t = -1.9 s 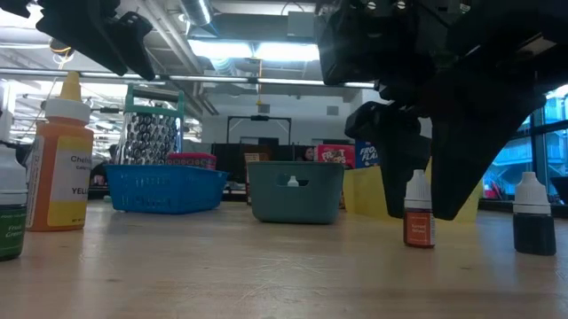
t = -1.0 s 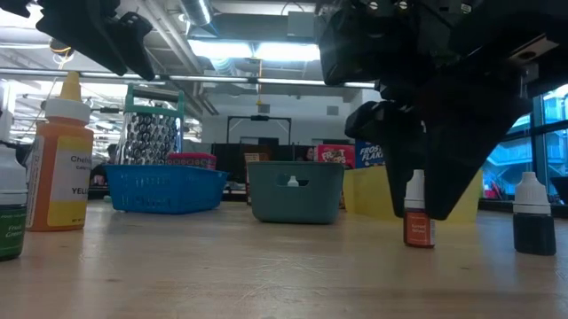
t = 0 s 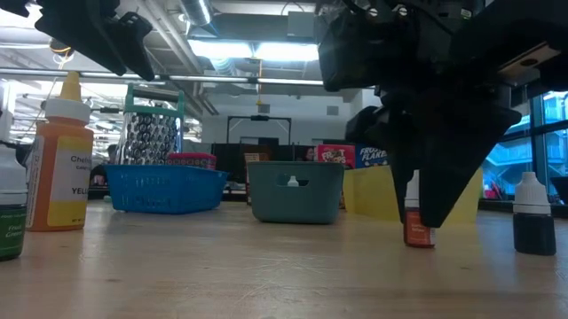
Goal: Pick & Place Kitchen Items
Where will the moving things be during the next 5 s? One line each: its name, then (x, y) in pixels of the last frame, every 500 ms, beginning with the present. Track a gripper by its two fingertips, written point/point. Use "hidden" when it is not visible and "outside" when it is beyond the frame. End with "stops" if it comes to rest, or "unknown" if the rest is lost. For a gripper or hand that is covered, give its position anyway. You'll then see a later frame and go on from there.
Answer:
small orange food coloring bottle: (419, 209) (394, 169) (369, 129) (325, 106) (308, 133) (312, 152) hidden (330, 193) hidden hidden hidden
gray-green plastic basket: (296, 192) (296, 192) (296, 192) (296, 192) (296, 192) (296, 192) (306, 192) (322, 192) stops
robot's left gripper: (150, 80)/(124, 75) (150, 80)/(124, 75) (147, 82)/(121, 76) (142, 86)/(117, 80) (141, 93)/(117, 90) (144, 95)/(120, 92) stops
robot's right gripper: (424, 222)/(408, 221) (441, 197)/(429, 197) (399, 141)/(394, 143) (315, 111)/(314, 114) (310, 141)/(308, 143) (310, 166)/(309, 166) (312, 185)/(310, 185) (334, 191)/(327, 190) (322, 193)/(316, 192) stops

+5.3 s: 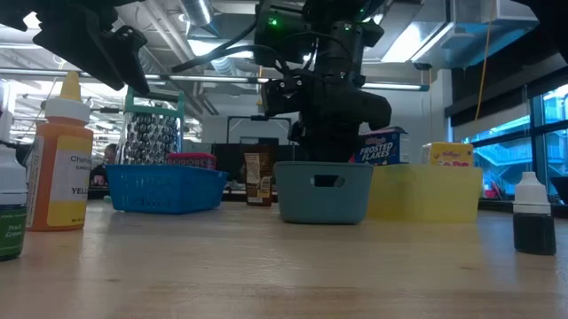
robot's right gripper: (318, 195)/(313, 194) (312, 194)/(307, 193) (305, 192)/(301, 191) (301, 192)/(297, 190) (302, 192)/(297, 189) (302, 192)/(297, 189) (296, 178)/(291, 174) (290, 148)/(285, 138) (285, 102)/(285, 84) (300, 94)/(304, 77) (381, 64)/(377, 62)

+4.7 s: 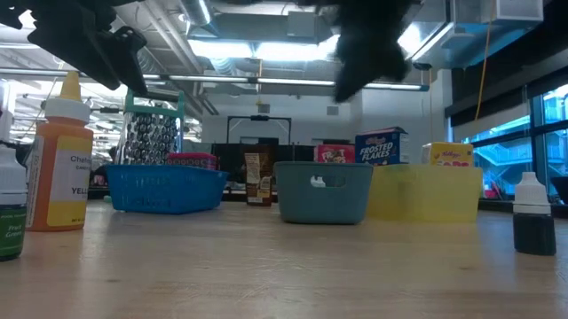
robot's left gripper: (143, 94)/(117, 90) (145, 93)/(121, 89) (147, 93)/(121, 90) (147, 93)/(121, 90) (147, 93)/(121, 90) (141, 95)/(114, 89) (140, 96)/(115, 88) (136, 97)/(109, 88) (131, 98)/(103, 86) stops
robot's right gripper: (336, 100)/(338, 84) (382, 40)/(377, 48) (459, 16)/(447, 42) (475, 4)/(468, 30) (405, 40)/(399, 56) outside outside/(437, 3) outside outside outside outside

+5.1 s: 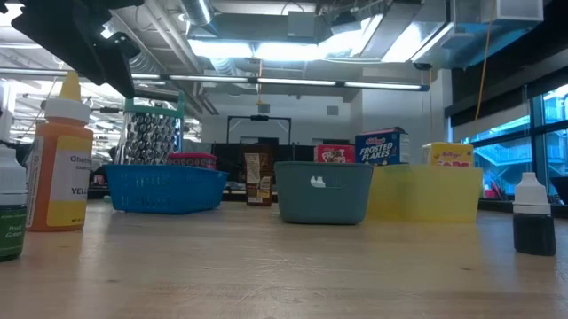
robot's right gripper: outside outside outside/(398, 8) (418, 39)/(417, 42) (433, 47)/(423, 47) (463, 70)/(454, 70) (461, 105)/(446, 108) (453, 128)/(440, 131) (448, 148)/(437, 149) (448, 154)/(437, 153) (449, 169)/(438, 168)

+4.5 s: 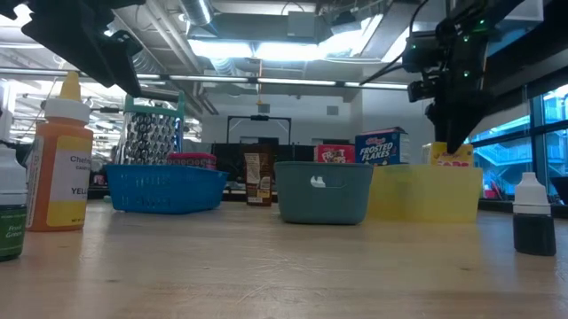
yellow Pops cereal box: (448, 175) (448, 175) (448, 175) (449, 175) (451, 174) (461, 129) (460, 88) (437, 73) (427, 106) (415, 126) (418, 133)
robot's right gripper: (448, 154)/(437, 153) (449, 169)/(438, 168) (445, 169)/(436, 168) (443, 168)/(438, 168) (445, 166)/(441, 166) (453, 121)/(449, 124) (457, 75)/(450, 84) (437, 48)/(426, 60) (424, 91)/(414, 99) (413, 109)/(405, 113) (414, 112)/(407, 116)

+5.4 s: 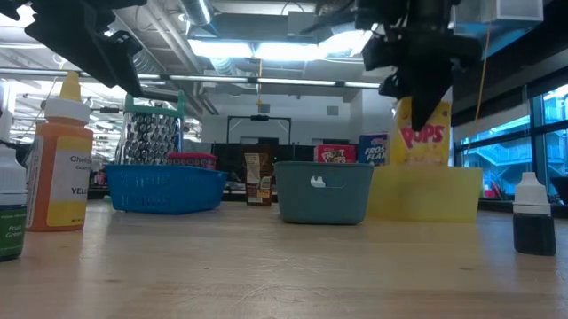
yellow Pops cereal box: (419, 151) (410, 165) (404, 165) (402, 168) (398, 171) (394, 174) (392, 174) (392, 174) (390, 174) stops
robot's right gripper: (414, 131)/(406, 134) (402, 146)/(393, 146) (399, 146)/(391, 146) (397, 146)/(388, 147) (388, 145)/(377, 145) (384, 145)/(374, 144) (382, 144)/(372, 143) (379, 143)/(370, 143) (375, 141)/(365, 141) (379, 142)/(368, 142) (381, 139)/(371, 139)

